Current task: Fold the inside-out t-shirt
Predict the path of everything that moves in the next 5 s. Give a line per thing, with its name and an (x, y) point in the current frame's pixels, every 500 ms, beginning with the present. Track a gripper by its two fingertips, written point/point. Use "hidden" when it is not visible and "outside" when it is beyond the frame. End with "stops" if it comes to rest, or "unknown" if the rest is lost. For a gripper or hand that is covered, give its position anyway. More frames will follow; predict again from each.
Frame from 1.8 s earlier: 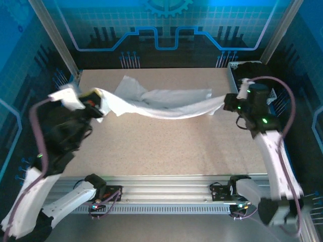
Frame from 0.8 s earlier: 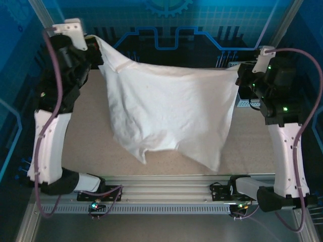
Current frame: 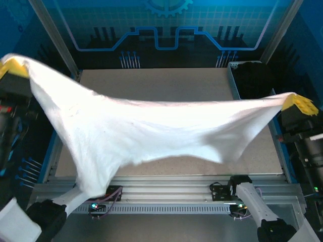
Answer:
white t-shirt: (139, 127) (169, 126) (164, 116) (164, 116) (164, 116) (165, 116) (167, 117) stops
robot's left gripper: (18, 55)/(18, 55) (115, 42)/(115, 42) (130, 67)/(138, 66) (120, 89)/(129, 84) (118, 94)/(126, 89) (120, 99)/(128, 93) (119, 101)/(127, 95) (115, 109)/(123, 103) (115, 116)/(122, 110) (109, 112)/(117, 105) (125, 128)/(133, 121)
robot's right gripper: (292, 94)/(292, 94) (237, 69)/(237, 69) (207, 76)/(212, 76) (197, 99)/(204, 99) (207, 118)/(213, 120) (212, 119)/(217, 122) (213, 120)/(218, 122) (214, 119)/(219, 122) (217, 121)/(223, 123) (216, 118)/(223, 120) (227, 142)/(235, 147)

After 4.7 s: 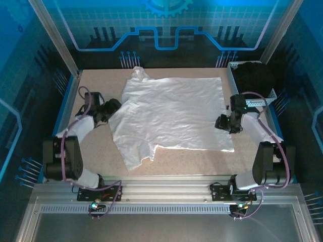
white t-shirt: (168, 117) (168, 117) (168, 117) (168, 117) (168, 117) (168, 116) (169, 111) (170, 106) (170, 104) stops
robot's left gripper: (112, 113)/(119, 105) (124, 133)/(133, 127) (123, 143)/(131, 138) (122, 169)/(131, 166) (126, 168)/(130, 168) (125, 160)/(126, 160) (123, 127)/(124, 127) (126, 108)/(126, 108) (125, 101)/(125, 101) (125, 97)/(125, 97) (121, 94)/(122, 94)
robot's right gripper: (218, 126)/(226, 129) (227, 145)/(235, 149) (229, 148)/(229, 148) (227, 146)/(228, 146) (227, 145)/(227, 145) (227, 144)/(227, 144) (229, 127)/(229, 128) (228, 120)/(228, 120) (226, 115)/(226, 115) (224, 112)/(224, 112) (225, 108)/(225, 108)

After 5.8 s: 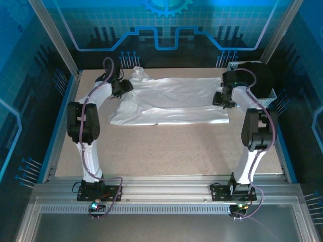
white t-shirt: (169, 101) (169, 101) (169, 112) (169, 117) stops
robot's left gripper: (123, 92)/(130, 88) (123, 113)/(130, 108) (120, 132)/(127, 128) (133, 128)/(141, 125) (138, 129)/(144, 128) (142, 127)/(142, 127) (143, 115)/(143, 115) (142, 103)/(150, 103) (123, 125)/(131, 122) (124, 124)/(132, 120) (124, 122)/(132, 118)
robot's right gripper: (216, 103)/(223, 105) (211, 116)/(218, 117) (217, 132)/(224, 133) (207, 125)/(215, 126) (206, 126)/(214, 126) (207, 126)/(214, 126) (207, 126)/(214, 126) (208, 125)/(216, 125) (218, 122)/(225, 124) (215, 119)/(222, 120) (213, 121)/(221, 122)

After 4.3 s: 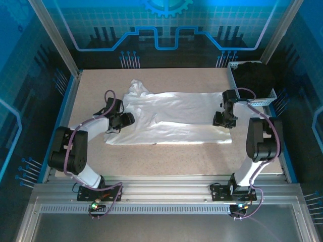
white t-shirt: (169, 118) (169, 118) (169, 118) (167, 122) (165, 126) (163, 128) (161, 134) stops
robot's left gripper: (124, 124)/(132, 120) (122, 122)/(131, 119) (126, 127)/(135, 123) (121, 141)/(130, 136) (125, 122)/(133, 116) (121, 130)/(128, 124) (120, 114)/(127, 108) (121, 106)/(130, 99) (119, 97)/(128, 91) (119, 94)/(127, 89) (123, 94)/(128, 91)
robot's right gripper: (216, 125)/(223, 126) (215, 115)/(223, 116) (212, 126)/(225, 128) (212, 139)/(224, 140) (204, 123)/(216, 127) (201, 128)/(212, 131) (207, 110)/(218, 114) (212, 104)/(221, 106) (214, 106)/(216, 106) stops

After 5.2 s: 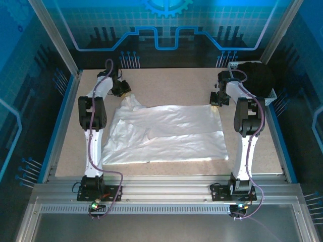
white t-shirt: (161, 134) (161, 134) (161, 133) (161, 135) (162, 138) (162, 142) stops
robot's left gripper: (125, 94)/(129, 92) (126, 92)/(127, 92) (122, 85)/(122, 85) (115, 92)/(115, 92) (108, 111)/(108, 111) (112, 129)/(112, 129) (114, 138)/(114, 138) (116, 137)/(116, 137) stops
robot's right gripper: (214, 105)/(214, 105) (214, 104)/(214, 104) (215, 101)/(215, 101) (221, 106)/(221, 106) (224, 114)/(224, 114) (225, 125)/(225, 125) (210, 124)/(222, 123) (139, 149)/(149, 134) (123, 145)/(133, 130) (132, 135)/(138, 127) (136, 136)/(137, 135)

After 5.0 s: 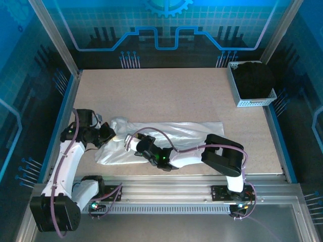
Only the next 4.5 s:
robot's left gripper: (114, 135)/(115, 135) (115, 144)/(115, 144) (105, 144)/(112, 137) (116, 136)/(124, 131) (121, 133)/(121, 133) (116, 132)/(116, 132) (112, 132)/(118, 129) (110, 130)/(118, 125) (115, 130)/(122, 125) (127, 129)/(131, 125)
robot's right gripper: (136, 137)/(137, 135) (140, 147)/(140, 147) (140, 146)/(143, 138) (143, 143)/(147, 140) (144, 146)/(144, 146) (144, 148)/(146, 147) (139, 146)/(143, 144) (141, 148)/(142, 147) (143, 151)/(144, 151) (145, 152)/(146, 151)

